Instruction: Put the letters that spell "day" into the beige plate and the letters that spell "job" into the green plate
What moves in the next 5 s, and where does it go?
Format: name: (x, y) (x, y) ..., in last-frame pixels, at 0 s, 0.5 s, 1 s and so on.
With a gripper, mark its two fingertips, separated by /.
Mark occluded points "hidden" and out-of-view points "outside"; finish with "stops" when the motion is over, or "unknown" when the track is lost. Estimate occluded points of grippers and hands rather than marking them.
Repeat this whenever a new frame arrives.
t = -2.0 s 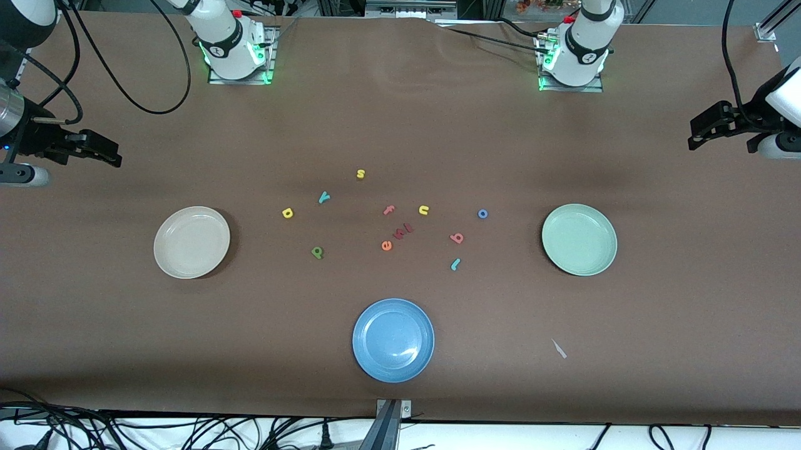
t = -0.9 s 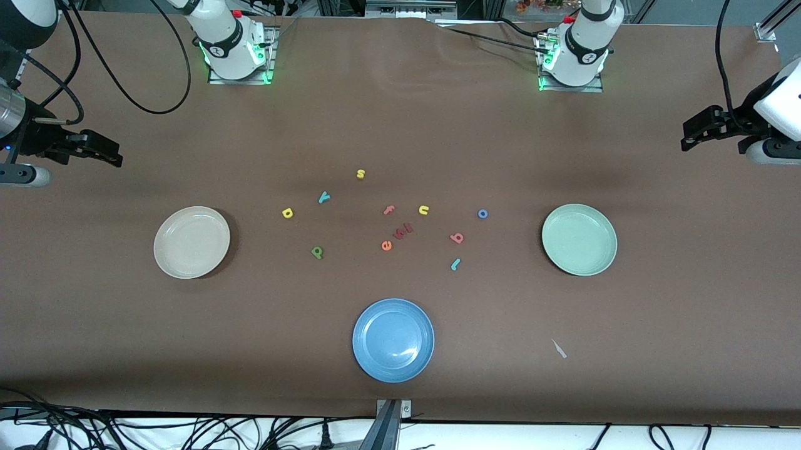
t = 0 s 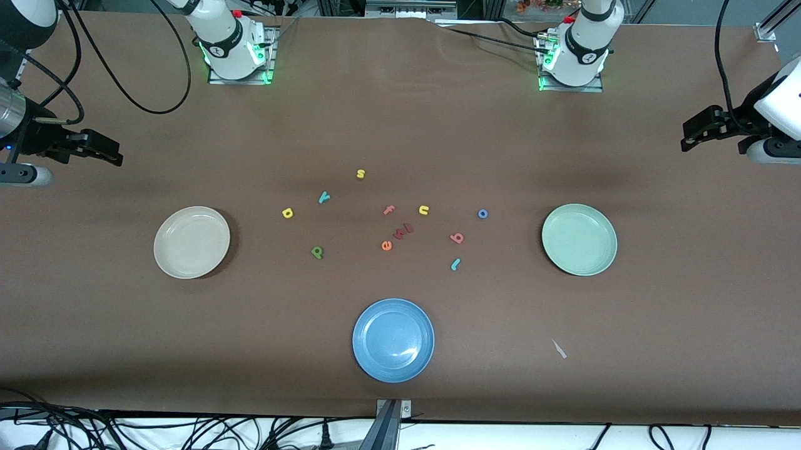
robot's left gripper: (684, 146)/(737, 148) (684, 146)/(737, 148) (684, 145)/(737, 148) (684, 145)/(737, 148) (682, 146)/(735, 148) (678, 145)/(730, 148) (676, 144)/(728, 147) (675, 144)/(727, 147) (675, 144)/(727, 147) (671, 144)/(723, 148) (636, 148)/(687, 147)

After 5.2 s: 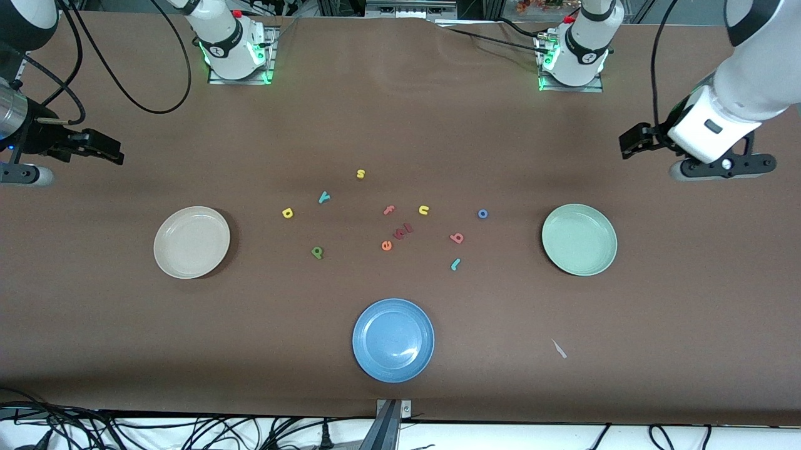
robot's left gripper: (626, 153)/(675, 150) (573, 169)/(616, 158) (511, 189)/(547, 169) (468, 218)/(497, 195) (449, 224)/(467, 208) (449, 237)/(464, 224) (450, 241)/(465, 227) (449, 242)/(462, 229) (451, 241)/(458, 234) (454, 241)/(460, 235) (473, 236)/(479, 229)
robot's right gripper: (72, 158)/(120, 160) (80, 162)/(127, 164) (108, 179)/(154, 178) (168, 198)/(208, 195) (205, 217)/(242, 212) (235, 225)/(270, 219) (257, 222)/(289, 214) (267, 218)/(298, 209) (270, 219)/(300, 210) (274, 219)/(299, 210) (278, 218)/(294, 213)

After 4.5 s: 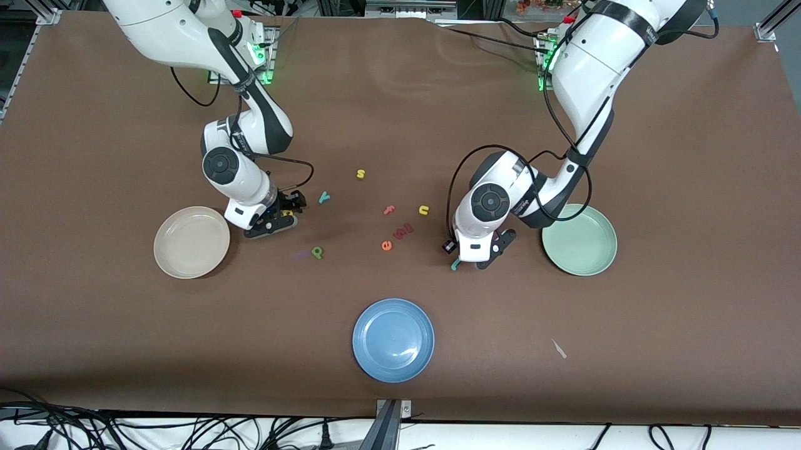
yellow letter a: (288, 214) (288, 214) hidden hidden hidden hidden hidden (210, 244) stops
robot's left gripper: (454, 241)/(460, 235) (473, 236)/(479, 229) (512, 234)/(520, 228) (547, 236)/(555, 231) (573, 232)/(582, 229) (567, 227)/(575, 225) (567, 225)/(575, 222) (560, 227)/(582, 221) (531, 225)/(562, 213) (482, 214)/(511, 200) (472, 215)/(490, 207)
robot's right gripper: (274, 219)/(299, 210) (278, 218)/(294, 213) (278, 218)/(293, 213) (283, 216)/(293, 213) (284, 216)/(293, 213) (233, 229)/(243, 226) (199, 238)/(210, 234) (208, 240)/(237, 231) (262, 219)/(294, 225) (299, 197)/(323, 215) (302, 186)/(323, 206)

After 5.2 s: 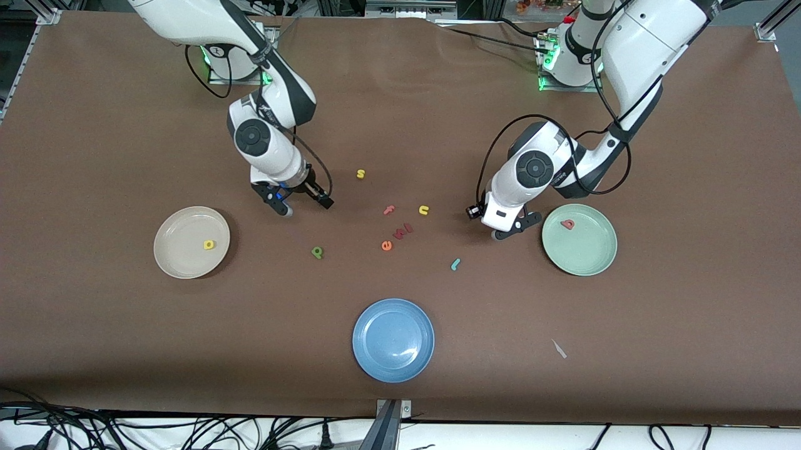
robot's left gripper: (473, 214)/(489, 207) (477, 216)/(491, 210) (479, 216)/(486, 213) (499, 221)/(507, 217) (543, 227)/(553, 224) (607, 237)/(617, 236) (596, 245)/(605, 245) (585, 246)/(593, 246) (581, 246)/(603, 246) (564, 242)/(599, 239) (539, 239)/(576, 240)
robot's right gripper: (307, 184)/(328, 204) (311, 186)/(331, 205) (312, 189)/(330, 205) (317, 194)/(327, 203) (320, 195)/(326, 201) (322, 196)/(326, 200) (300, 203)/(304, 205) (237, 214)/(242, 216) (189, 229)/(194, 229) (185, 236)/(212, 236) (220, 234)/(255, 232)

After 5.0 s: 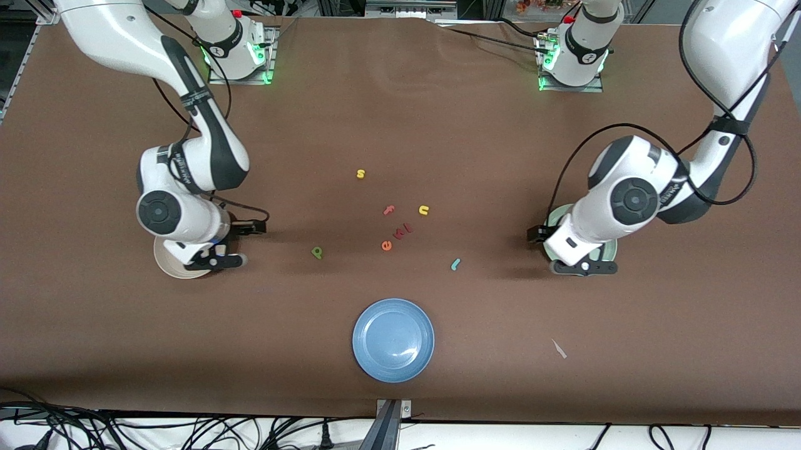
robot's left gripper: (536, 239)/(572, 240) (491, 231)/(527, 240) (456, 238)/(485, 254) (455, 252)/(475, 265) (452, 253)/(471, 265) (450, 256)/(466, 267) (450, 258)/(462, 266) (452, 260)/(455, 262) (467, 266)/(470, 267) (521, 270)/(524, 272) (576, 260)/(579, 262)
robot's right gripper: (224, 233)/(258, 231) (265, 240)/(297, 229) (288, 252)/(317, 234) (294, 261)/(321, 241) (299, 261)/(322, 244) (305, 262)/(325, 247) (308, 260)/(323, 249) (311, 259)/(320, 252) (311, 259)/(319, 253) (303, 258)/(311, 252) (257, 258)/(266, 253)

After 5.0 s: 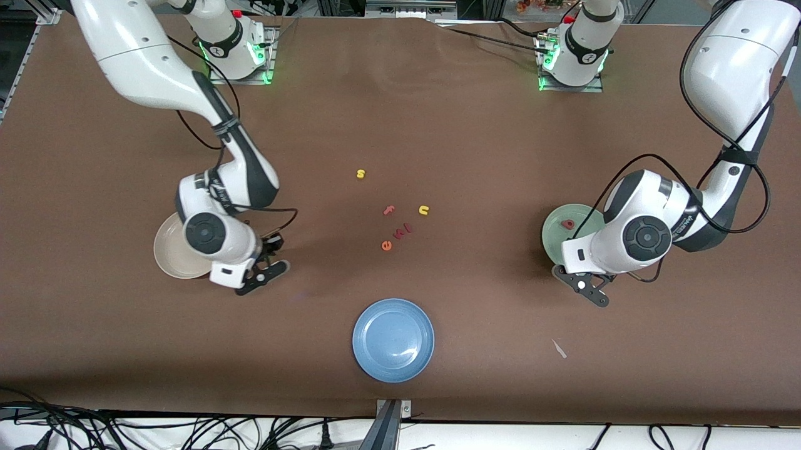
robot's left gripper: (576, 262)/(579, 264) (569, 243)/(571, 244) (565, 243)/(567, 244) (563, 239)/(579, 251) (567, 225)/(599, 245) (586, 214)/(624, 233) (598, 206)/(642, 221) (630, 193)/(679, 199) (653, 193)/(702, 195) (648, 183)/(697, 185) (648, 183)/(697, 185)
robot's right gripper: (261, 258)/(270, 253) (207, 245)/(217, 241) (180, 244)/(203, 238) (191, 242)/(225, 234) (184, 218)/(222, 215) (167, 197)/(212, 193) (107, 170)/(155, 172) (108, 147)/(154, 148) (86, 148)/(133, 148) stops

